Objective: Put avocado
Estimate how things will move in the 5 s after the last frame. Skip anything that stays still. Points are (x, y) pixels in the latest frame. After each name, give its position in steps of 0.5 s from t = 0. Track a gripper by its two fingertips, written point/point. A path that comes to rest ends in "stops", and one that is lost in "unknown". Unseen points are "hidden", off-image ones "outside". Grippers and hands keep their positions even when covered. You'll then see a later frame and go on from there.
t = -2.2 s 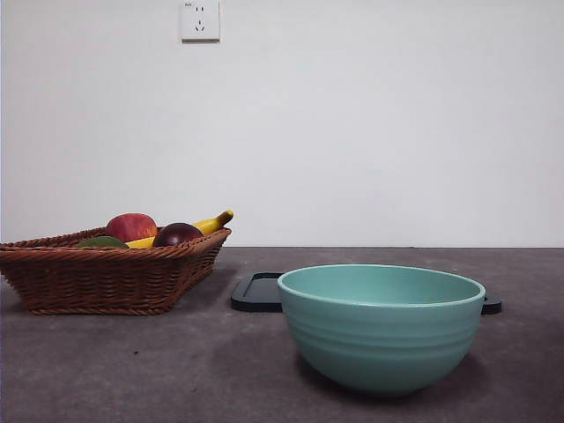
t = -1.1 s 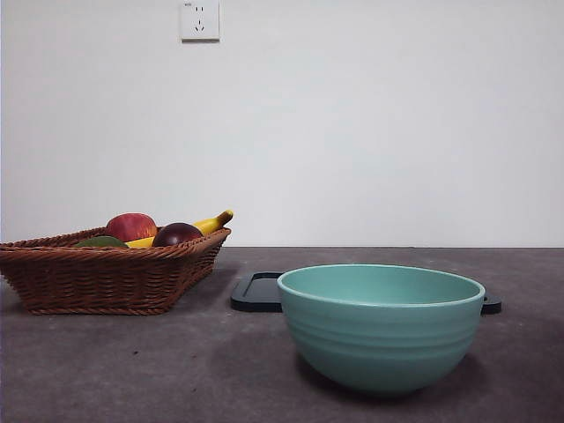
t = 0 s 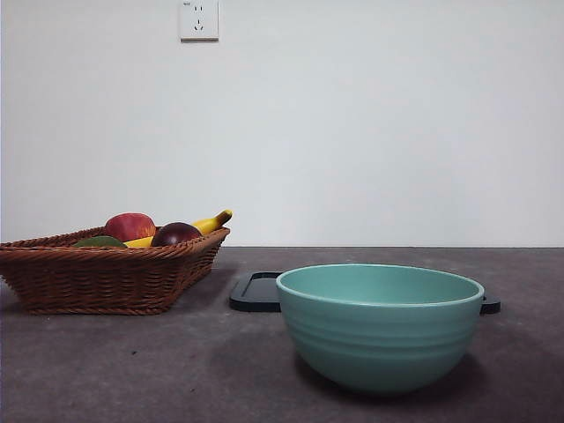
green avocado: (100, 260) (100, 260) (100, 260) (100, 260) (100, 260) (100, 260) (100, 260) (100, 260) (100, 260) (173, 195) (268, 130)
left gripper: outside outside outside outside (68, 57)/(103, 4) (37, 97)/(102, 38) (43, 197)/(128, 175) (67, 257)/(146, 244) (78, 270)/(132, 264) (150, 204)/(212, 204) (241, 136)/(322, 142)
right gripper: outside outside outside (514, 29)/(522, 36) (501, 25)/(528, 48) (479, 6)/(548, 66) (479, 6)/(548, 66) (478, 5)/(548, 66) (478, 5)/(549, 66) (481, 7)/(553, 69) (487, 10)/(559, 73)

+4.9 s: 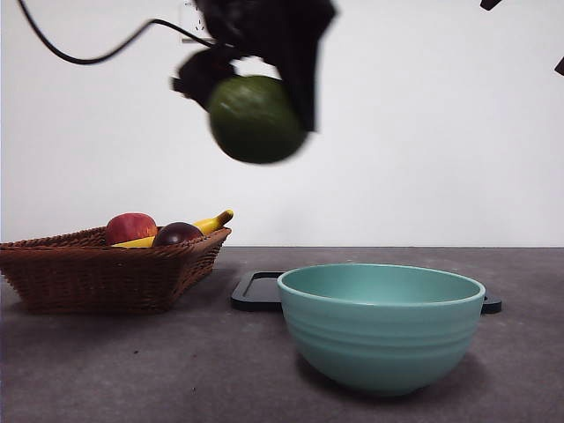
green avocado: (257, 119) (343, 207) (356, 267) (343, 316) (367, 318) (367, 318) (367, 318) (367, 318) (370, 317) (365, 288) (346, 240)
teal bowl: (381, 328) (381, 328) (380, 328) (375, 327) (376, 328) (376, 328) (376, 328) (376, 328) (378, 327) (368, 295) (345, 243)
left gripper: (231, 125)/(311, 131) (309, 215)/(399, 221) (323, 273)/(414, 282) (320, 261)/(453, 225) (279, 85)/(388, 22) outside outside outside outside outside outside
right gripper: (484, 9)/(558, 72) (511, 16)/(562, 81) (510, 15)/(562, 80) (512, 15)/(562, 80) (507, 6)/(562, 71) (499, 5)/(562, 64) (456, 92)/(541, 139) (413, 242)/(510, 269) (418, 309)/(478, 315) (418, 281)/(428, 280) (396, 233)/(404, 233)

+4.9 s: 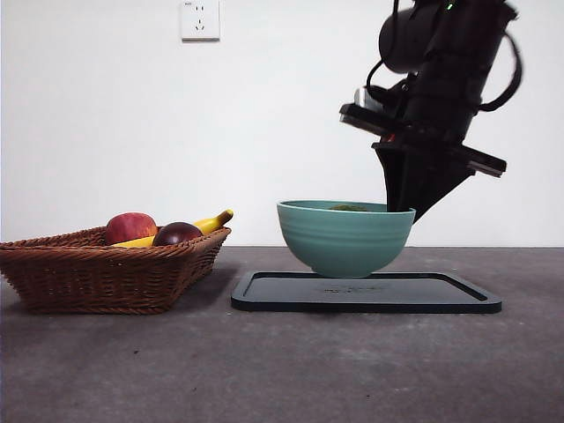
green avocado: (348, 234) (339, 262) stops
teal bowl: (345, 237) (343, 264) stops
right gripper: (398, 226)/(407, 226) (385, 256)/(394, 257) (400, 170)/(468, 168) (397, 36)/(472, 41) outside outside outside outside outside outside outside

